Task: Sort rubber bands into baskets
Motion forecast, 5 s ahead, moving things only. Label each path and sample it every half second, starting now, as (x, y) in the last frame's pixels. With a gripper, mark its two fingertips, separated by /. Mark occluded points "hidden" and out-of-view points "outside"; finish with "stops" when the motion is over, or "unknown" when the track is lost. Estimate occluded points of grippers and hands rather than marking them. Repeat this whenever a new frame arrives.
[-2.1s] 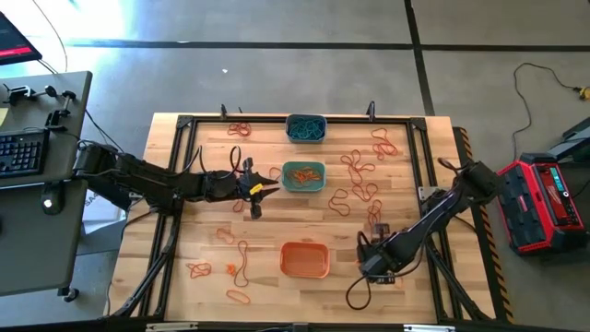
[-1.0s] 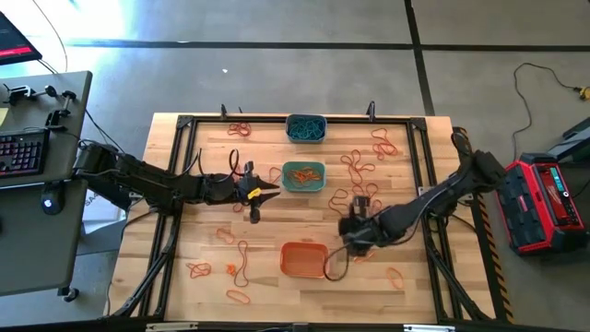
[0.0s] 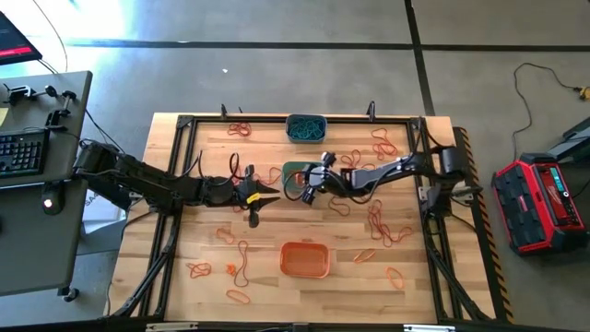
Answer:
orange rubber band: (225, 236) (225, 236) (225, 236) (225, 236) hidden hidden hidden hidden (269, 211) (295, 185) (304, 177)
robot's left gripper: (280, 192)/(280, 197) (277, 198)/(277, 201) (254, 215)/(254, 215) (241, 228)/(241, 228) (233, 236)/(233, 242) (232, 241)/(232, 247) (230, 242)/(231, 245) (241, 235)/(241, 235) (271, 209)/(271, 209) (293, 184)/(293, 184) (299, 175)/(299, 175)
robot's right gripper: (302, 172)/(302, 172) (301, 179)/(304, 173) (304, 183)/(304, 182) (310, 202)/(310, 202) (317, 207)/(317, 207) stops

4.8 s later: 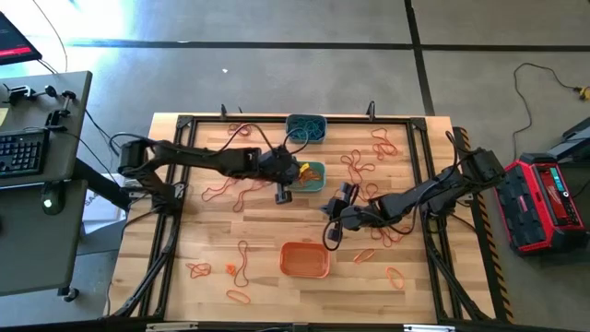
knotted orange rubber band: (231, 269) (231, 269) (231, 269) (231, 269) (231, 269) (231, 269) (231, 269) (234, 262) (254, 232) (278, 194) (292, 177)
robot's left gripper: (298, 177)/(298, 177) (298, 178)/(298, 179) (301, 181)/(301, 187) (291, 201)/(290, 209) (252, 229)/(250, 236) (233, 256)/(231, 264) (233, 264)/(230, 270) (233, 260)/(232, 260) (257, 228)/(257, 228) (277, 183)/(277, 184) (295, 168)/(295, 168)

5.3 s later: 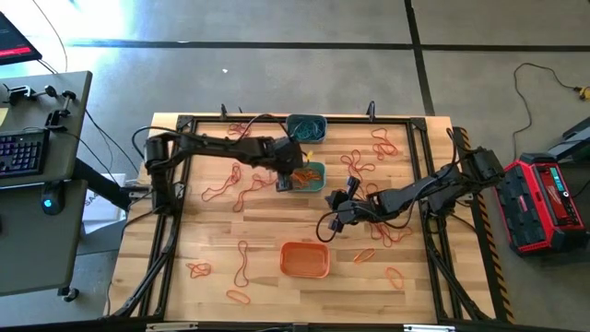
orange rubber band: (197, 268) (197, 268) (197, 268) (197, 268) (197, 268) hidden (197, 268) (198, 269) (199, 269) hidden (255, 222)
robot's left gripper: (293, 168)/(293, 168) (294, 175)/(293, 177) (297, 182)/(296, 190) (252, 219)/(249, 228) (211, 253)/(210, 259) (190, 265)/(189, 272) (189, 262)/(186, 273) (188, 263)/(186, 269) (191, 273)/(191, 273) (219, 258)/(219, 258) (246, 221)/(246, 221)

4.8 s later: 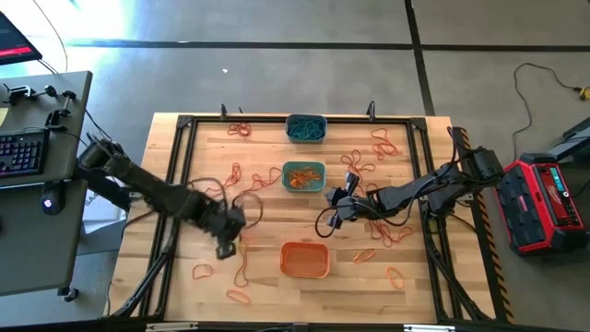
orange rubber band: (243, 240) (272, 196) (293, 179) (309, 172) (312, 174) hidden (307, 177) stops
robot's left gripper: (235, 236)/(235, 236) (259, 200)/(259, 200) (285, 173)/(285, 173) (300, 167)/(300, 167) (305, 169)/(305, 171) (316, 176)/(315, 182) (302, 192)/(302, 199) (251, 225)/(249, 232) (214, 259)/(214, 266) (207, 262)/(206, 269) (208, 265)/(208, 268)

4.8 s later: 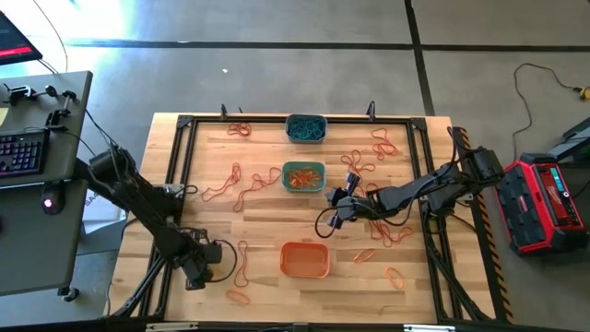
orange rubber band: hidden hidden (249, 231) (267, 212) (286, 193) (304, 173) hidden hidden (303, 178) stops
robot's left gripper: (205, 262)/(205, 268) (218, 259)/(218, 259) (251, 219)/(251, 219) (274, 186)/(274, 186) (297, 166)/(297, 166) (302, 171)/(302, 171) (311, 173)/(311, 179) (320, 181)/(320, 189) (310, 187)/(309, 196) (290, 186)/(289, 196) (281, 200)/(280, 209)
robot's right gripper: (325, 195)/(325, 195) (326, 195)/(326, 195) (326, 195)/(326, 195) (326, 189)/(326, 189) (332, 186)/(332, 186) (333, 186)/(333, 186) (334, 183)/(334, 183) (328, 207)/(328, 207) (351, 236)/(351, 232) (364, 251)/(364, 239) (371, 254)/(370, 242)

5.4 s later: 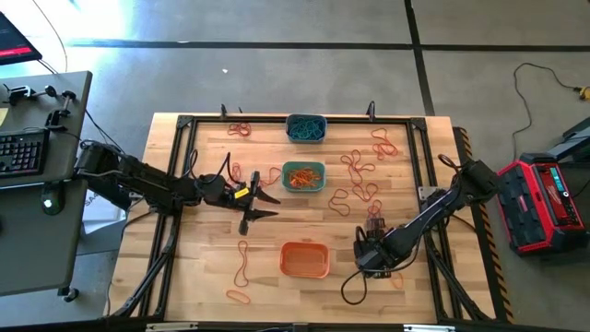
orange rubber band: (364, 255) hidden (348, 247) (321, 208) (308, 179) stops
robot's left gripper: (281, 204)/(279, 213) (281, 203)/(279, 212) (281, 203)/(279, 212) (280, 200)/(279, 209) (280, 194)/(280, 203) (279, 191)/(280, 200) (279, 198)/(280, 202) (264, 233)/(264, 233) (236, 259)/(236, 260) (225, 278)/(225, 283) (228, 295)/(227, 300)
robot's right gripper: (371, 254)/(370, 243) (369, 254)/(369, 253) (356, 243)/(356, 243) (324, 202)/(324, 202) (314, 172)/(314, 172) (316, 171)/(317, 168) (312, 178)/(313, 174) (312, 197)/(312, 196) (316, 209)/(316, 209) stops

